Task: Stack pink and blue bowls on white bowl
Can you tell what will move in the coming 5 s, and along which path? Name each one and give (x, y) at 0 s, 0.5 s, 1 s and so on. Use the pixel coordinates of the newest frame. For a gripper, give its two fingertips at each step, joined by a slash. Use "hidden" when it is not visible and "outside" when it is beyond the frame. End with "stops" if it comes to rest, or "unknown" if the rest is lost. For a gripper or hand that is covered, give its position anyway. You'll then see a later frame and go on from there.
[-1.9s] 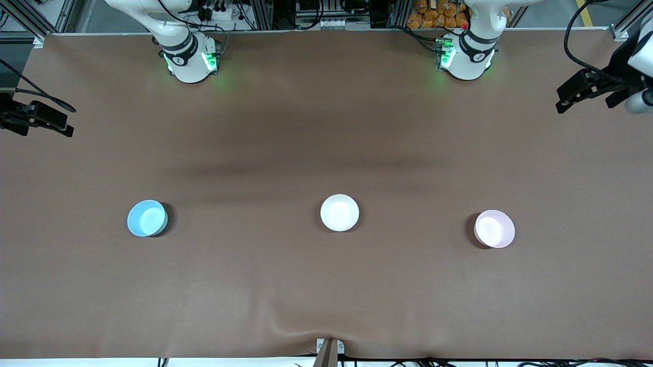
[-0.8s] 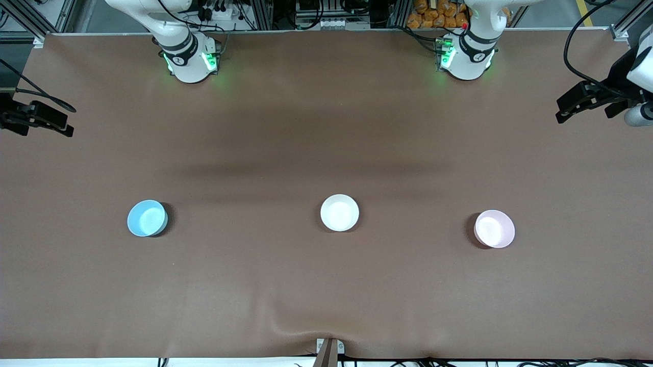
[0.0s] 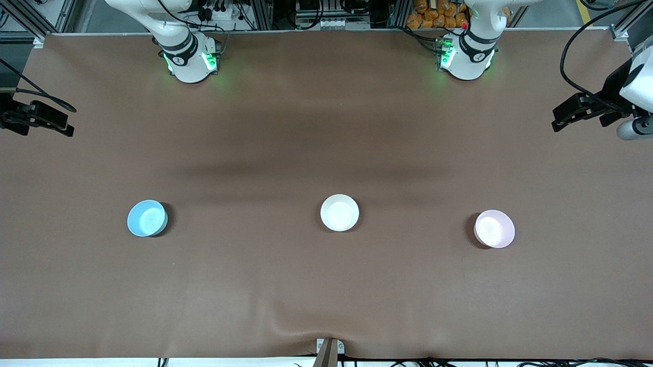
robot's left gripper: (556, 128)/(599, 123) (561, 135)/(604, 129) (560, 143)/(603, 137) (555, 156)/(595, 150) (545, 162)/(583, 156) (533, 176)/(568, 170) (525, 183)/(559, 178) (517, 189)/(549, 184) (512, 196)/(543, 192) (515, 206)/(544, 200) (513, 220)/(541, 214)

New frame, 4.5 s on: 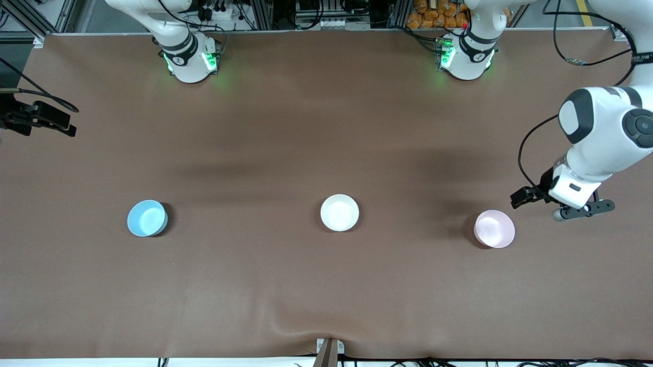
robot's left gripper: (515, 207)/(544, 201) (513, 221)/(542, 215) (514, 228)/(543, 223) (510, 231)/(538, 226) (507, 231)/(535, 227) (502, 230)/(530, 226) (502, 230)/(528, 227) (498, 230)/(523, 228) (496, 231)/(517, 229) (496, 230)/(513, 228) (503, 232)/(503, 232)
robot's right gripper: (32, 132)/(73, 132) (36, 132)/(77, 132) (36, 131)/(77, 132) (37, 129)/(78, 129) (37, 129)/(78, 129) (37, 129)/(78, 129) (37, 129)/(78, 129) (37, 129)/(78, 129) (36, 131)/(76, 131) (49, 147)/(87, 149) (63, 168)/(98, 171)

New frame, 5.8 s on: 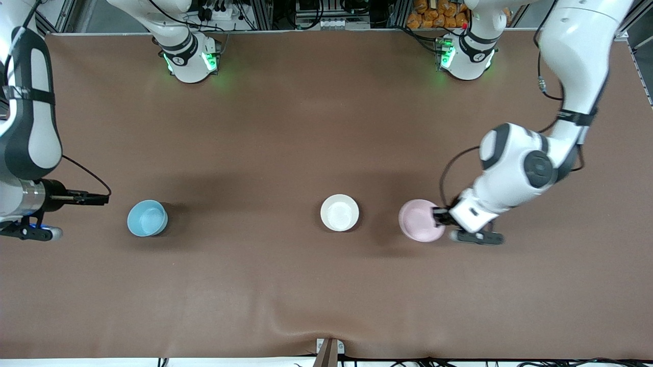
pink bowl: (421, 220) (348, 199) (344, 202) (341, 204) (340, 204) stops
blue bowl: (147, 218) (147, 218) (147, 218) (147, 218) (147, 218) (147, 218) (147, 218) (145, 218) (144, 214) (146, 209) (191, 201)
robot's left gripper: (435, 224)/(436, 224) (364, 202)/(365, 203) (359, 206)/(360, 206) (357, 207)/(358, 207) (354, 207)/(355, 207) (352, 206)/(354, 207) (350, 212)/(367, 213) (408, 218)/(441, 214) (515, 199)/(553, 192) (546, 180)/(586, 172) (563, 157)/(608, 153)
robot's right gripper: (75, 195)/(106, 199) (92, 206)/(121, 210) (98, 208)/(126, 212) (107, 214)/(134, 218) (114, 216)/(140, 219) (117, 213)/(143, 216) (123, 213)/(139, 215) (131, 215)/(132, 215) (118, 211)/(119, 211) (130, 206)/(131, 206) (176, 198)/(177, 198)

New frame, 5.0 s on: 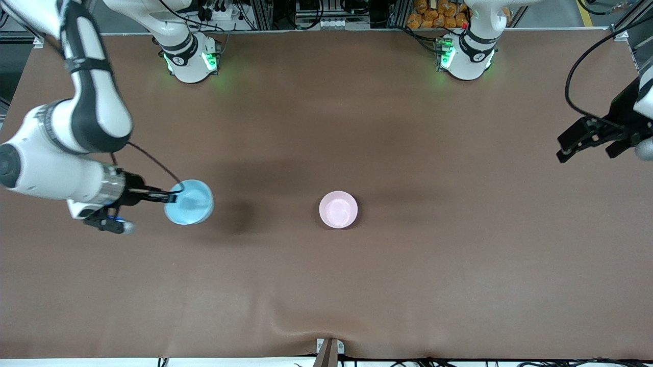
blue bowl: (189, 202) (233, 194) (268, 198) (303, 202) (328, 205) (337, 205) stops
robot's left gripper: (561, 159)/(606, 154) (565, 129)/(611, 126) (571, 123)/(617, 119) stops
robot's right gripper: (173, 198)/(174, 198) (217, 188)/(218, 188) (265, 189)/(266, 189) (301, 192)/(302, 193) (311, 198)/(312, 198) (325, 195)/(326, 196) (324, 198)/(325, 199) (324, 199)/(325, 199) (317, 198)/(334, 208) (280, 200)/(304, 214) (218, 204)/(244, 216)

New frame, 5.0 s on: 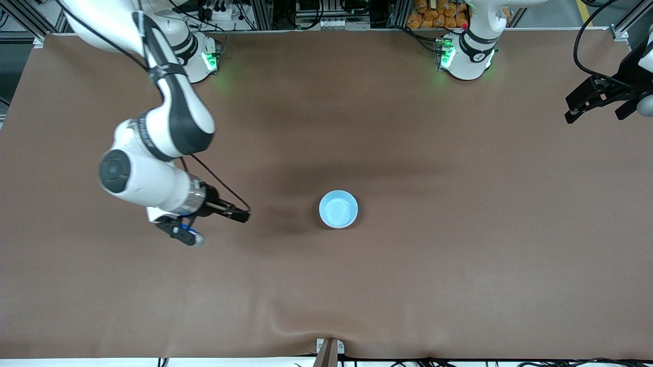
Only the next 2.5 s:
robot's right gripper: (221, 204)/(247, 216) (157, 191)/(182, 199) (91, 168)/(122, 169) (51, 142)/(89, 143) (48, 134)/(86, 137) (43, 135)/(83, 136)

